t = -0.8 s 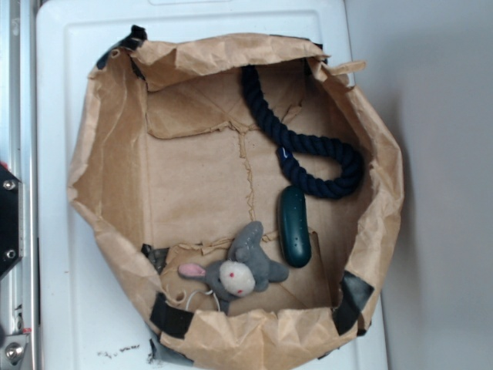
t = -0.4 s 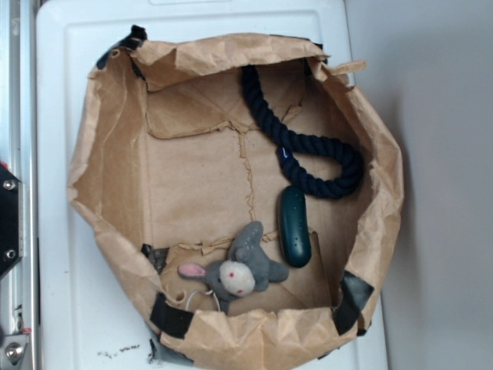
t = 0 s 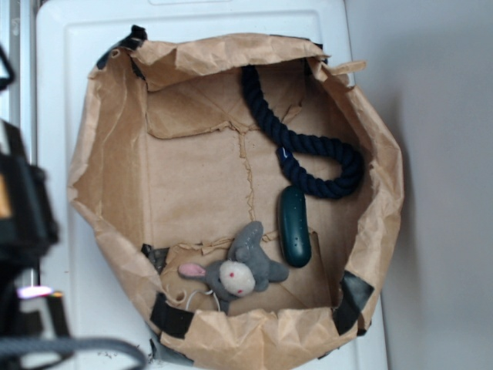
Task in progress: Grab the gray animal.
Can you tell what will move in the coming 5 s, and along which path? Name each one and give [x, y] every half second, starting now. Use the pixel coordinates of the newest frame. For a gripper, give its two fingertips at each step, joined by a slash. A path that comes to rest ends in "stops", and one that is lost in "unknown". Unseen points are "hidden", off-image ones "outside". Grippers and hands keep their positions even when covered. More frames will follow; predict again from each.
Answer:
gray plush bunny: [240, 269] [240, 269] [240, 269] [240, 269] [240, 269] hidden hidden hidden [273, 248] [260, 217] [248, 185]
black robot gripper: outside outside outside [234, 278]/[230, 183] [235, 257]/[233, 173] [243, 274]/[240, 197] [260, 301]/[253, 227] [268, 295]/[264, 242] [294, 281]/[286, 239] [300, 247]/[288, 208] [291, 220]/[279, 181]

